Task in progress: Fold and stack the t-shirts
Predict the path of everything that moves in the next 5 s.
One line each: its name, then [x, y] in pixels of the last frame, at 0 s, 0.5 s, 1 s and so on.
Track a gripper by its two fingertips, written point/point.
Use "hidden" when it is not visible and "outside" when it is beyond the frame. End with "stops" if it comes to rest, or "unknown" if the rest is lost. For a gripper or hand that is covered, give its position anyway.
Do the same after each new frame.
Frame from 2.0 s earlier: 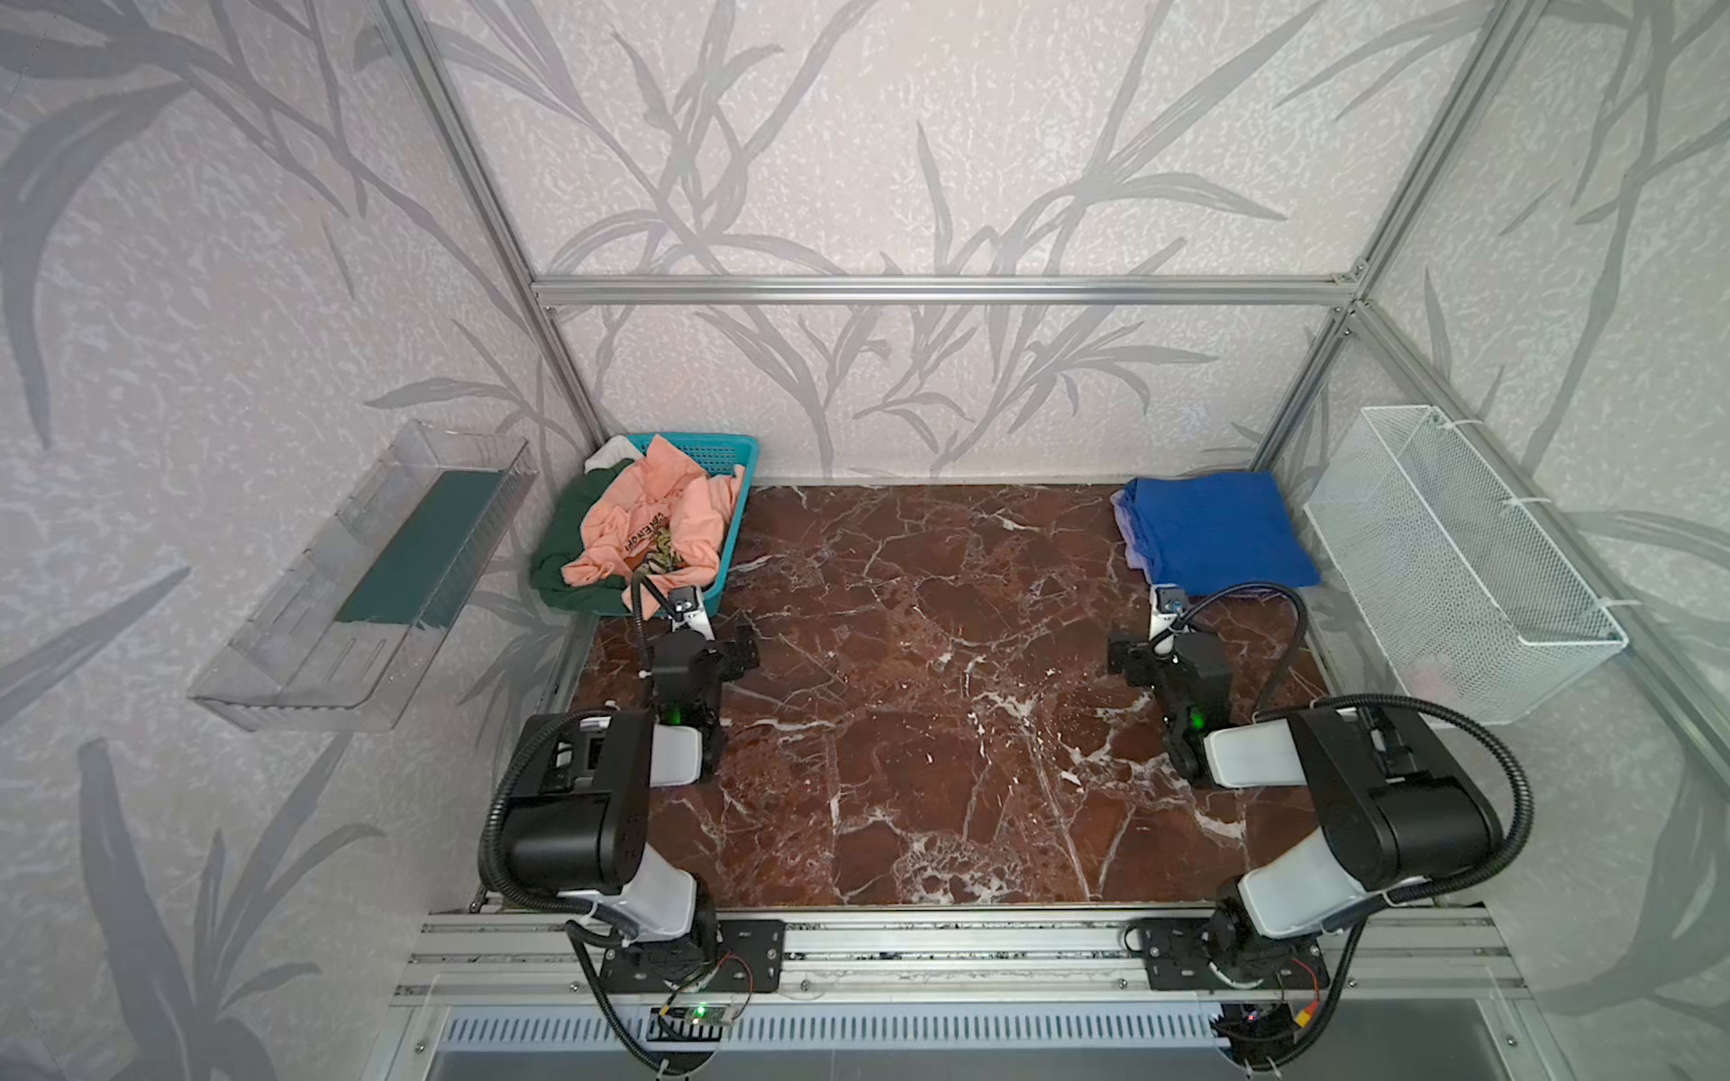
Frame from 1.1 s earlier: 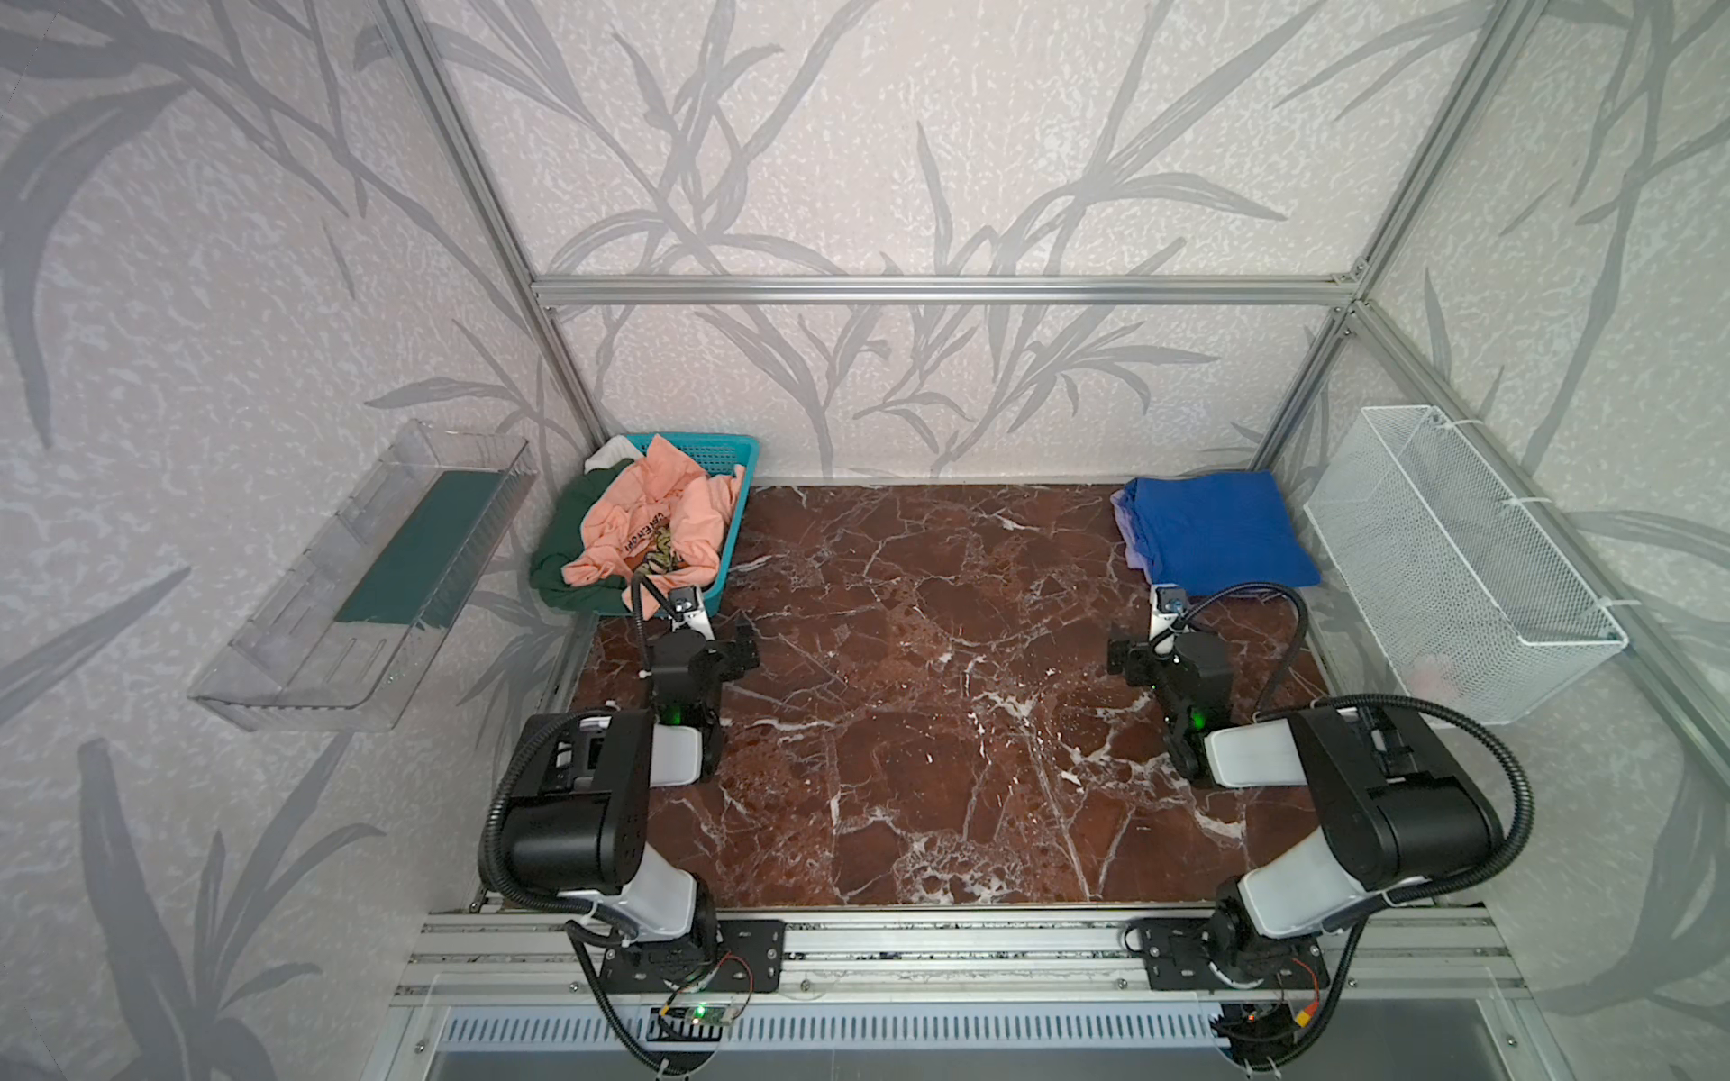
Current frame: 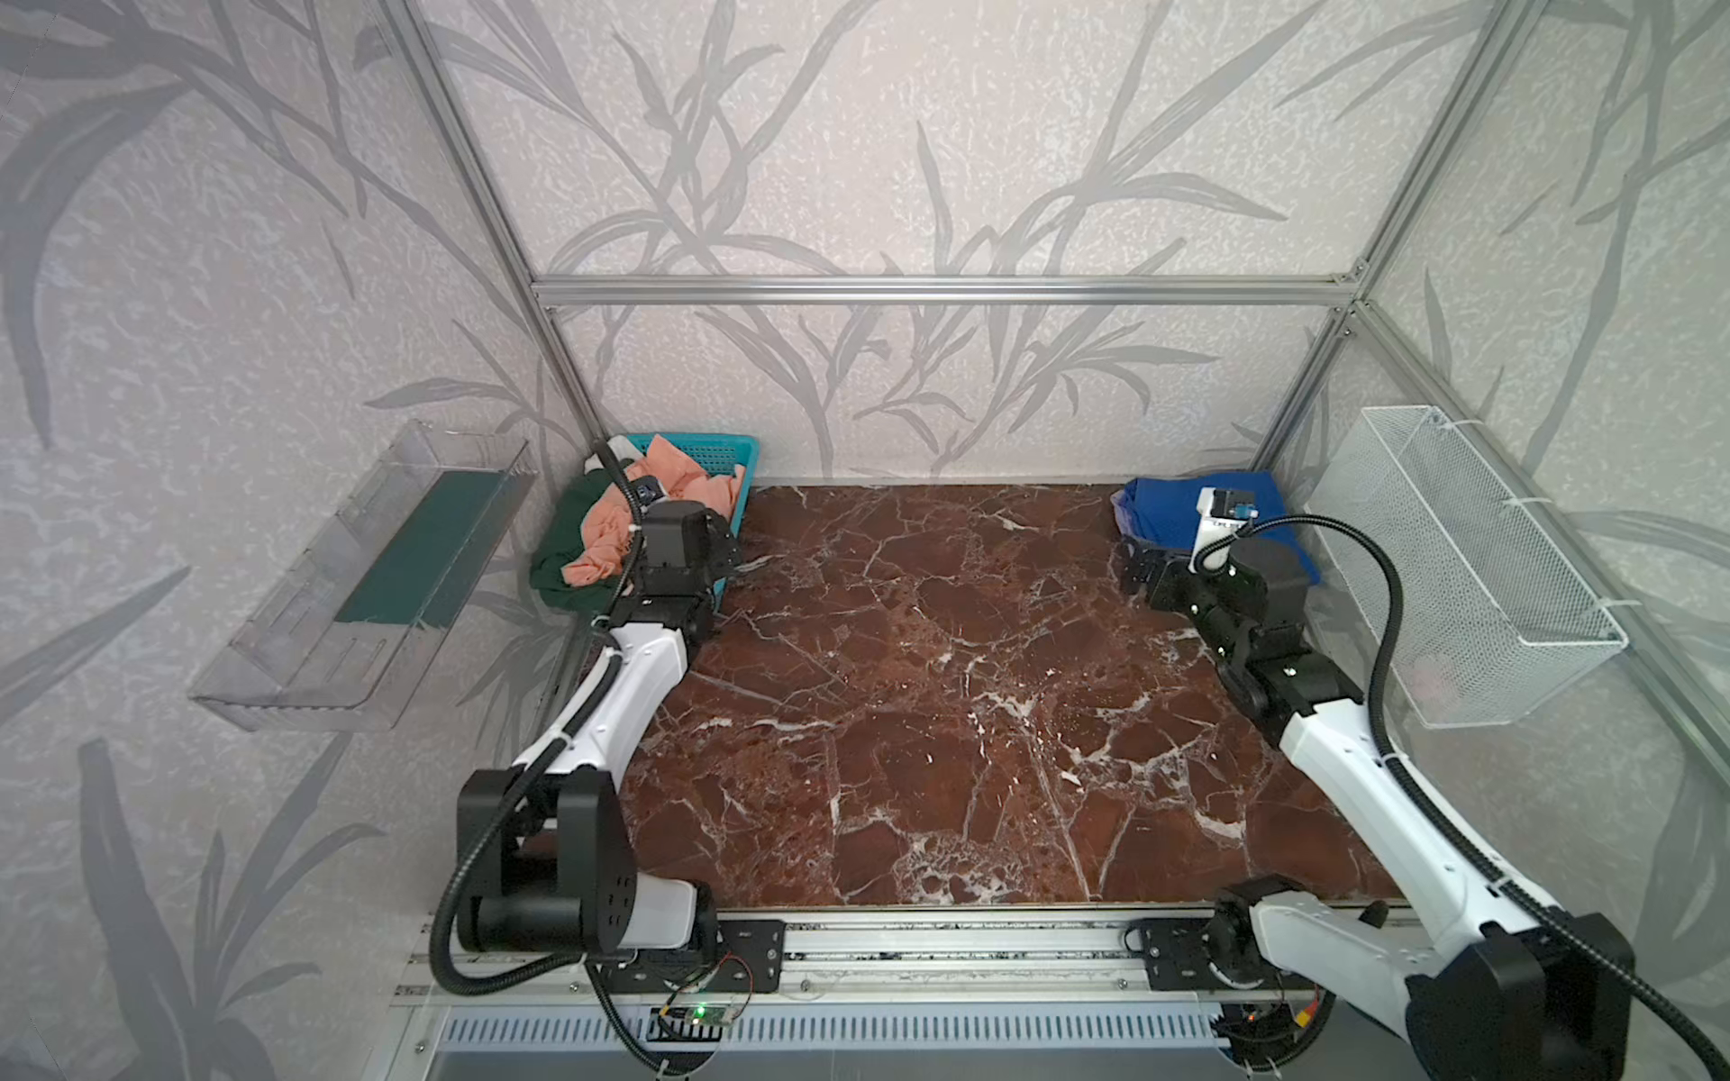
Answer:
peach t-shirt with green print: [657, 519] [657, 522] [657, 522] [690, 486] [816, 542] [842, 593] [853, 594] [864, 587] [876, 580] [913, 604] [922, 611]
robot's left gripper: [654, 553]/[712, 527] [661, 533]/[707, 510] [705, 522]/[707, 521] [700, 417]/[702, 416] [893, 423]/[898, 424] [913, 511]/[974, 521] [783, 581]/[849, 574] [756, 591]/[824, 580] [744, 593]/[813, 584] [756, 599]/[824, 593] [757, 703]/[822, 693]
robot's right gripper: [1124, 539]/[1192, 545] [1100, 578]/[1163, 585] [1097, 597]/[1158, 606] [1103, 587]/[1161, 605] [1113, 586]/[1169, 611] [1082, 621]/[1134, 647] [927, 669]/[975, 679] [927, 664]/[932, 665] [1011, 602]/[1013, 602] [1093, 636]/[1095, 636] [1085, 653]/[1125, 666]

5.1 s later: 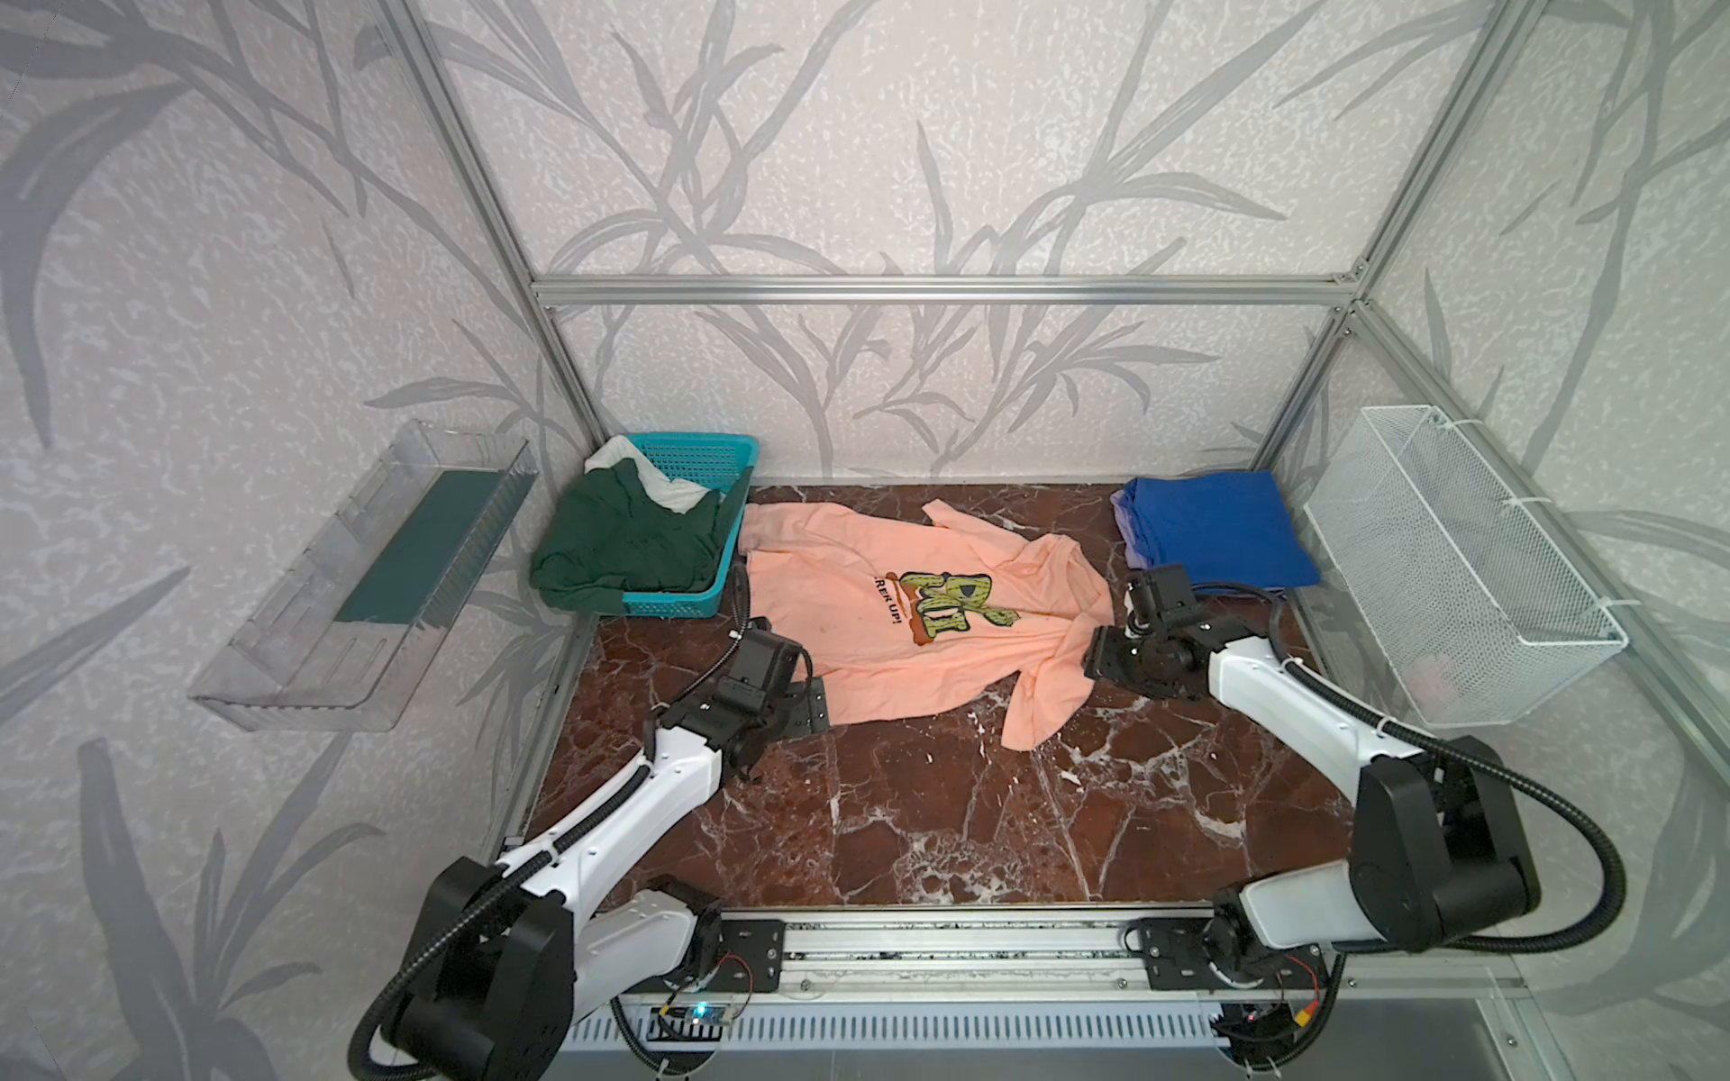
peach t-shirt with green print: [922, 611] [922, 611] [922, 611] [922, 611] [922, 611] [927, 619] [935, 622] [950, 596] [967, 572] [960, 655] [955, 674]
robot's left gripper: [753, 712]/[817, 701] [747, 726]/[802, 711] [756, 714]/[788, 704] [772, 704]/[773, 704] [767, 703]/[768, 703] [760, 691]/[761, 690] [772, 652]/[773, 651] [777, 374]/[778, 373] [743, 603]/[744, 602] [718, 748]/[719, 747] [712, 760]/[714, 758]
robot's right gripper: [1082, 664]/[1121, 677] [1062, 726]/[1100, 738] [1019, 710]/[1054, 718] [1039, 711]/[1043, 711] [1056, 707]/[1057, 707] [1116, 717]/[1117, 717] [1137, 692]/[1138, 692] [1178, 426]/[1179, 427] [1201, 621]/[1203, 622] [1191, 770]/[1192, 771] [1185, 789]/[1191, 794]

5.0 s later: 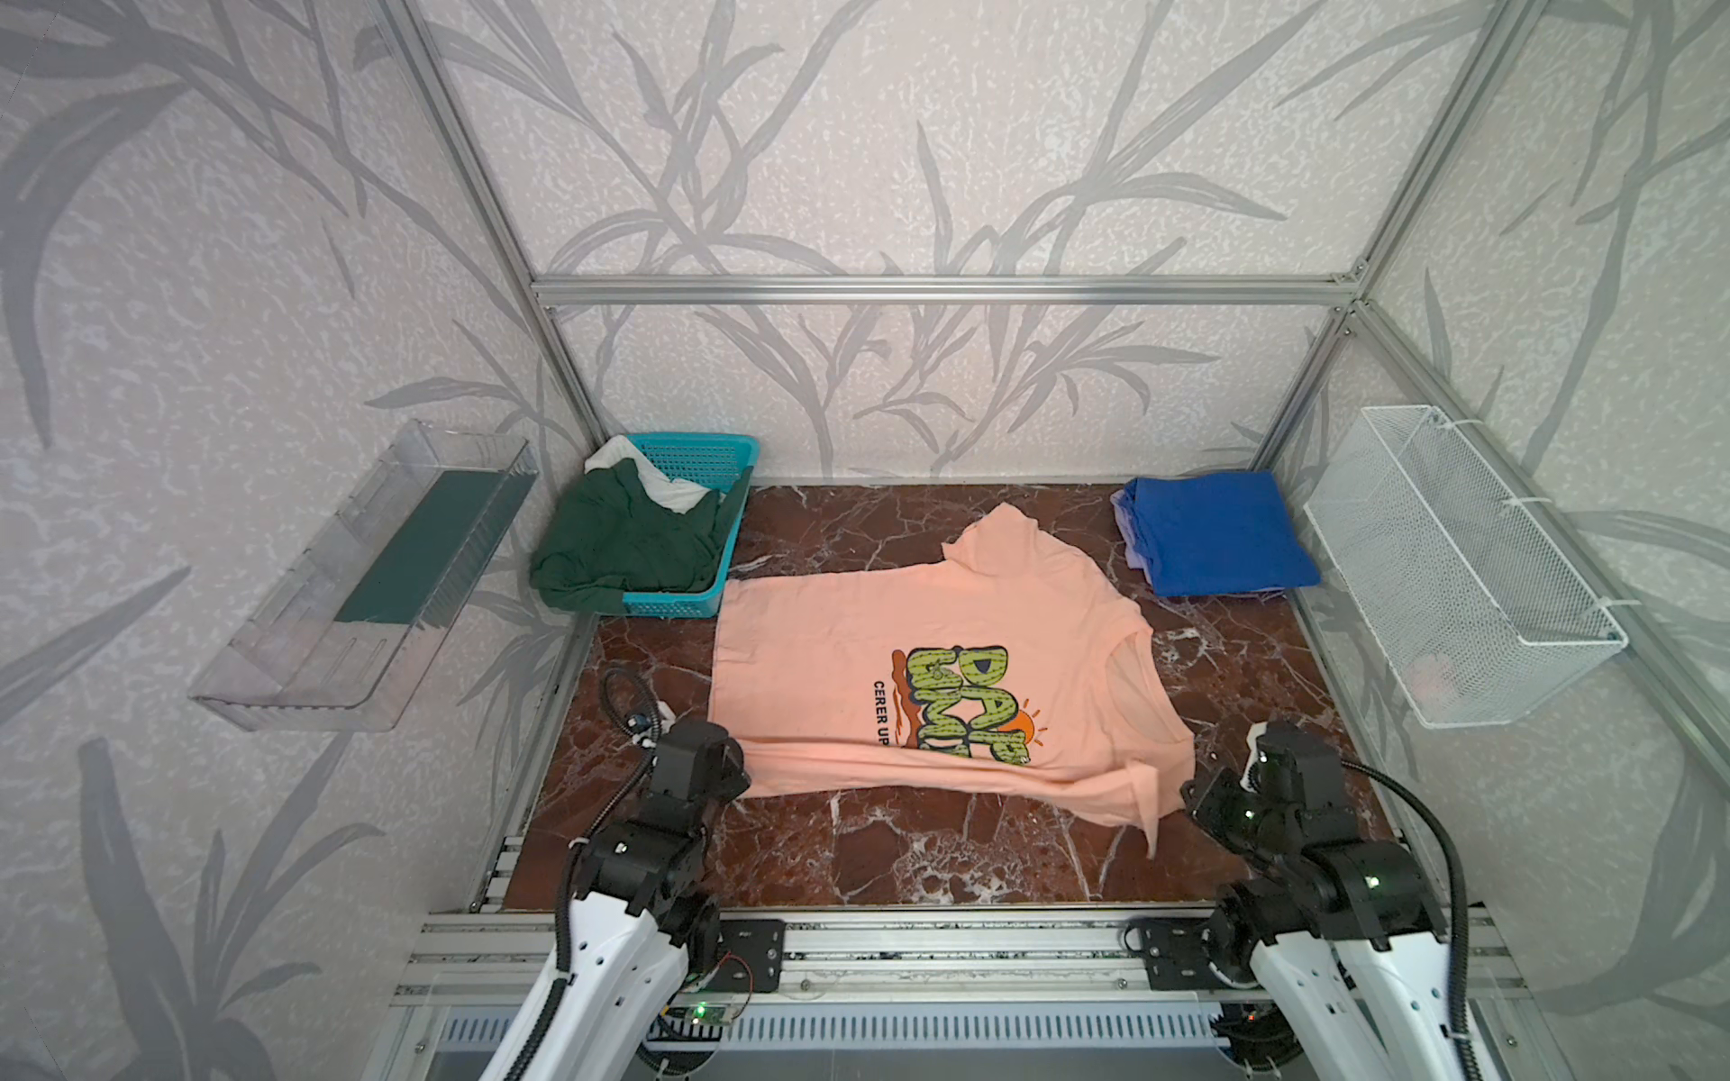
peach t-shirt with green print: [954, 676] [951, 680] [949, 684] [949, 683] [949, 666] [954, 649] [961, 633] stops
robot's left gripper: [709, 762]/[716, 757] [687, 766]/[717, 741] [727, 714]/[765, 691] [775, 660]/[809, 640] [791, 629]/[822, 609] [800, 583]/[829, 565] [798, 588]/[836, 569] [728, 683]/[770, 662] [718, 687]/[757, 665] [736, 669]/[774, 649] [741, 658]/[780, 639]
robot's right gripper: [1184, 787]/[1196, 798] [1165, 737]/[1203, 759] [1026, 653]/[1062, 659] [1016, 644]/[1051, 650] [1021, 619]/[1054, 627] [1027, 584]/[1059, 594] [1039, 598]/[1095, 615] [1094, 692]/[1156, 719] [1096, 730]/[1143, 756] [1107, 760]/[1123, 769] [1136, 771]/[1137, 771]

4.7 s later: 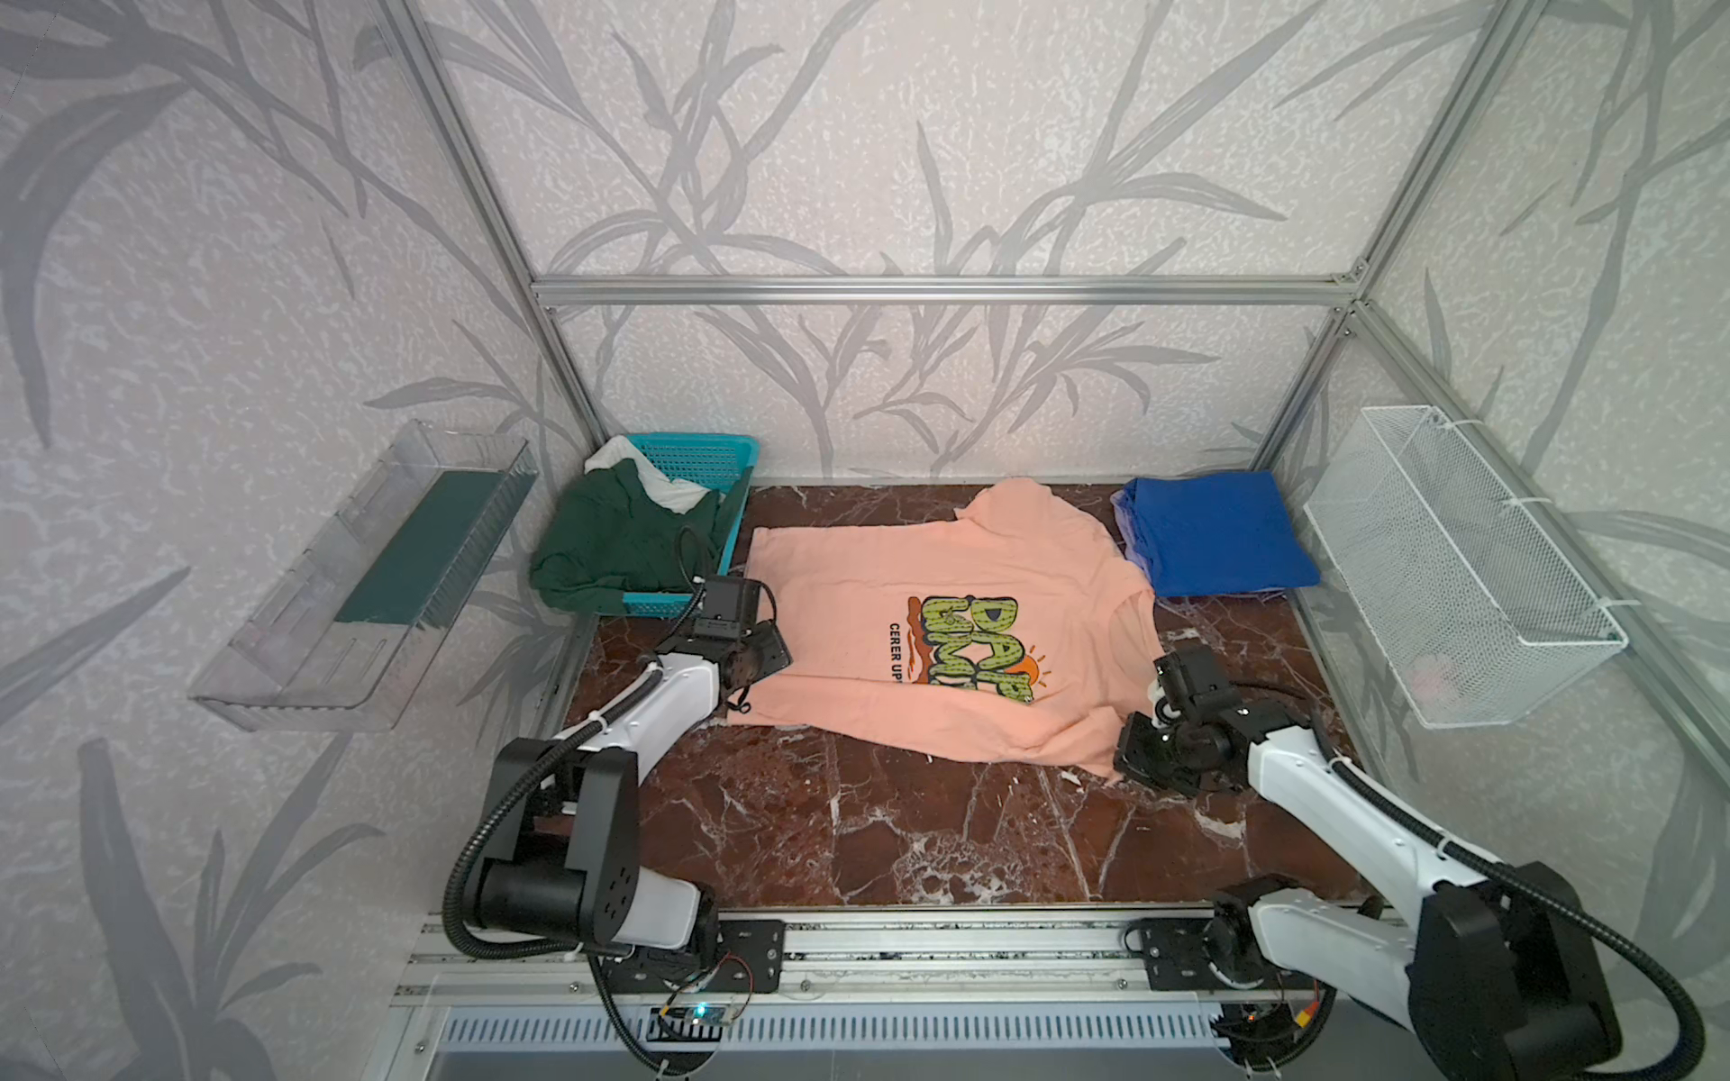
peach t-shirt with green print: [962, 630] [972, 649] [981, 665] [984, 670] [984, 670] [984, 670] [983, 655] [983, 633] stops
robot's left gripper: [739, 666]/[777, 647] [737, 653]/[776, 634] [728, 661]/[770, 643] [736, 676]/[780, 658] [749, 732]/[794, 713] [745, 737]/[792, 717] [742, 688]/[791, 670] [747, 675]/[793, 658] [739, 680]/[780, 661] [743, 677]/[776, 660] [756, 677]/[776, 666]
robot's right gripper: [1116, 767]/[1117, 768] [1153, 806]/[1154, 806] [1174, 859]/[1194, 872] [1125, 752]/[1160, 771] [1002, 636]/[1033, 644] [962, 617]/[992, 621] [949, 585]/[978, 593] [953, 554]/[989, 568] [971, 552]/[1023, 573] [1047, 618]/[1098, 649] [1059, 613]/[1108, 645]

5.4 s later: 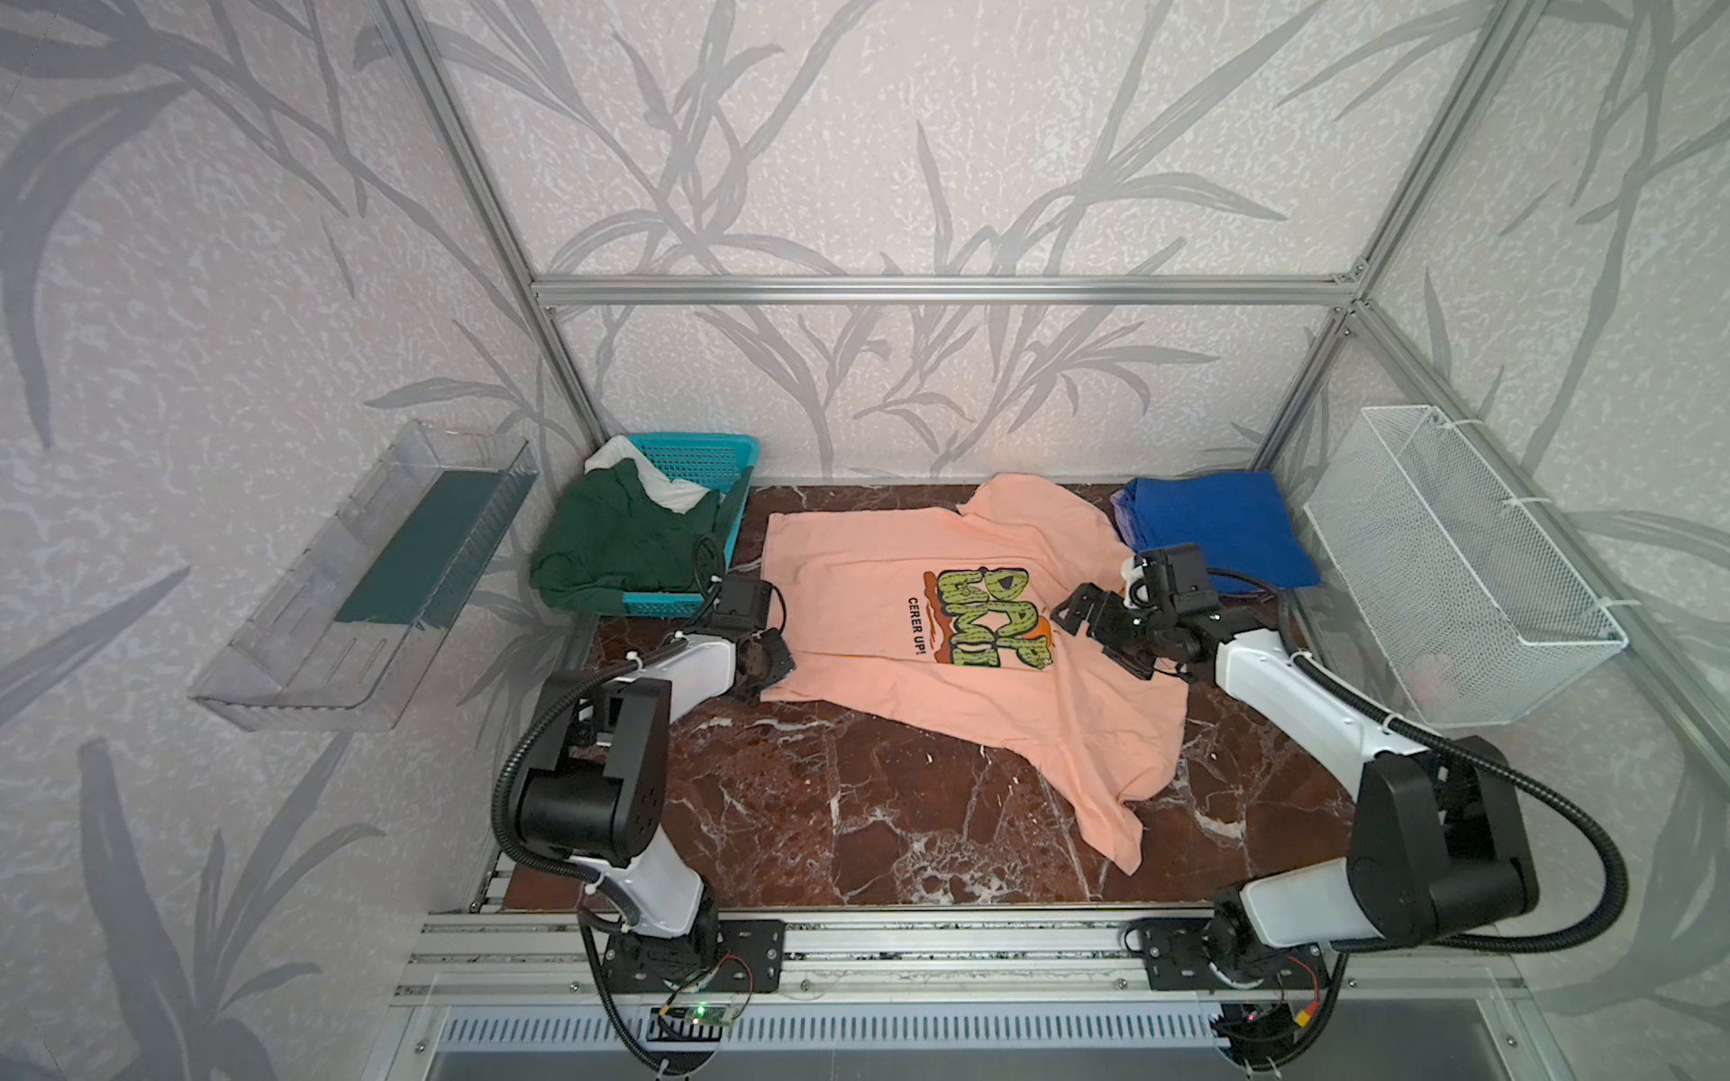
peach t-shirt with green print: [987, 630] [984, 632] [980, 636] [966, 646] [947, 658] [935, 665] [935, 665] [935, 665] [935, 665] [942, 660] [949, 655]
robot's left gripper: [762, 673]/[771, 668] [761, 661]/[763, 660] [752, 689]/[753, 689] [719, 760]/[720, 759] [678, 775]/[681, 772] [668, 739]/[725, 701] [721, 669]/[776, 641] [746, 663]/[798, 637] [751, 655]/[803, 629] [762, 628]/[813, 605] [785, 562]/[832, 543]
robot's right gripper: [1054, 615]/[1103, 647] [1054, 618]/[1102, 650] [1055, 620]/[1106, 651] [1051, 609]/[1104, 636] [1054, 616]/[1109, 640] [1038, 567]/[1091, 587] [1034, 512]/[1083, 525] [1035, 504]/[1081, 515] [1041, 514]/[1067, 522] [1073, 524]/[1074, 524] [1100, 528]/[1102, 528]

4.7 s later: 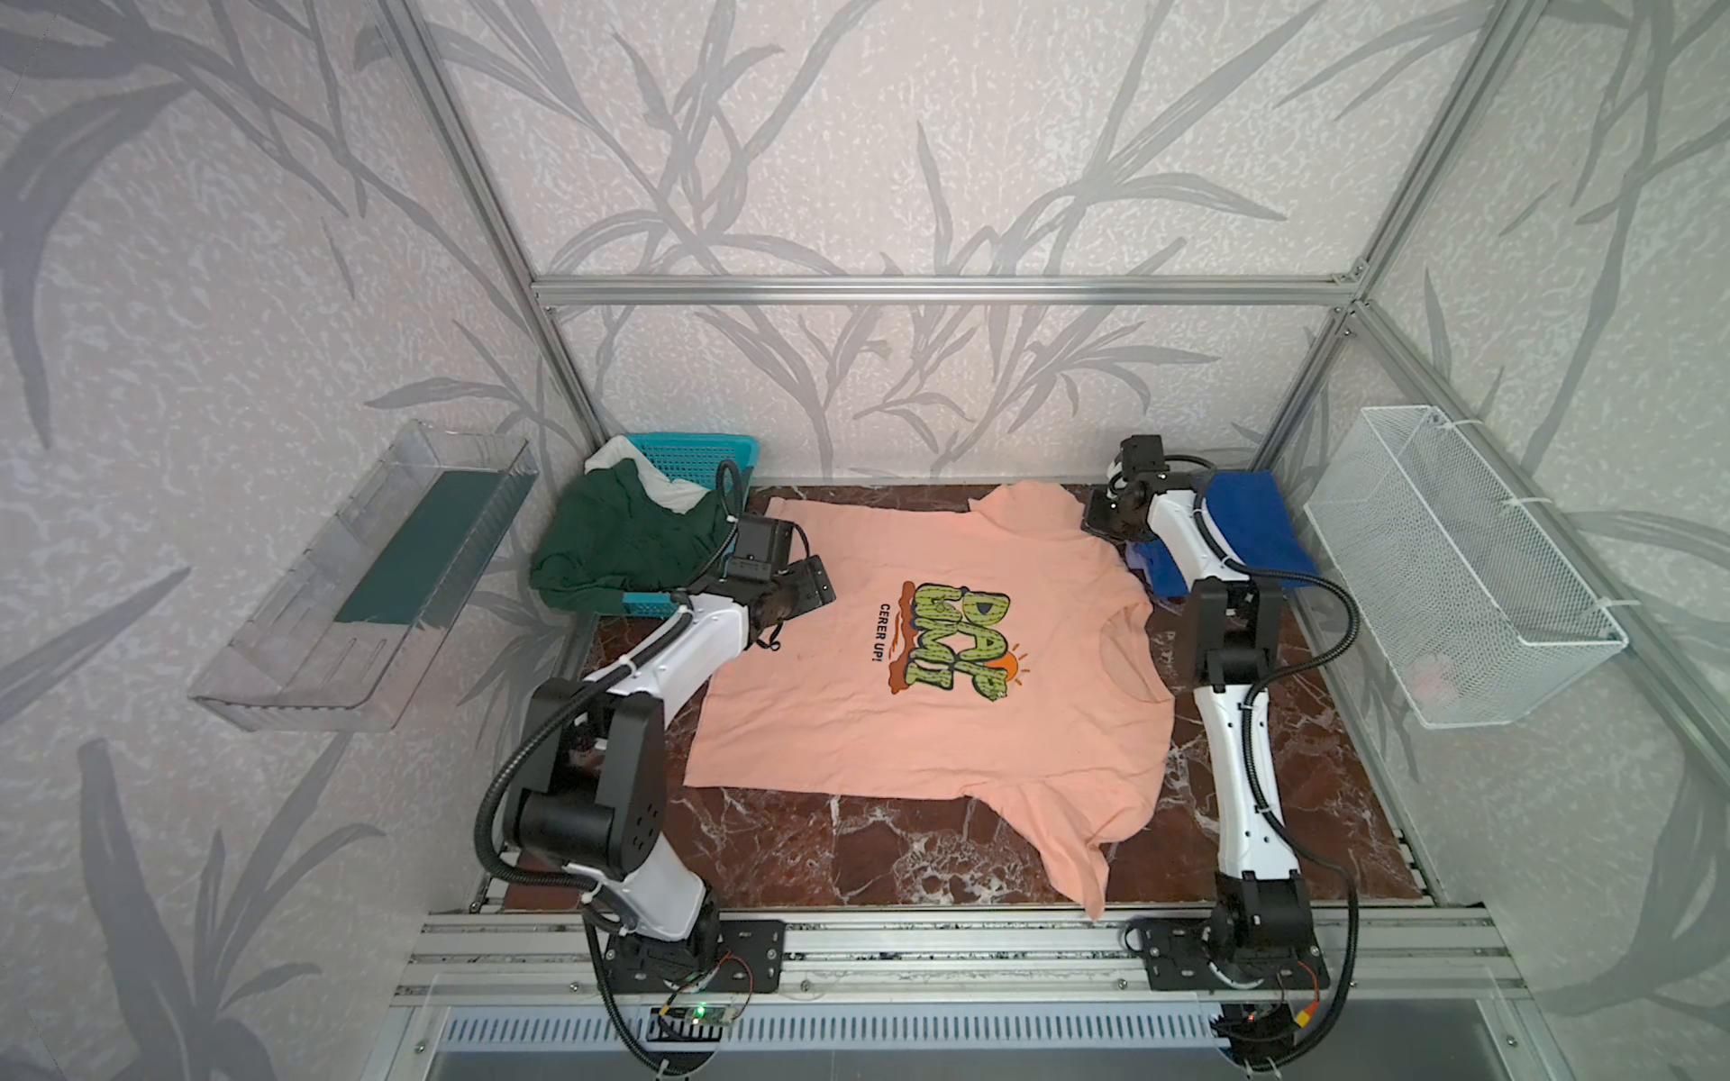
robot's left gripper: [775, 602]/[825, 581] [781, 543]/[825, 524] [782, 511]/[821, 495] [776, 522]/[812, 506] [770, 520]/[807, 502] [775, 526]/[808, 509] [787, 525]/[796, 520] [791, 517]/[792, 517] [786, 514]/[787, 513] [783, 508]/[784, 508] [771, 515]/[802, 502]

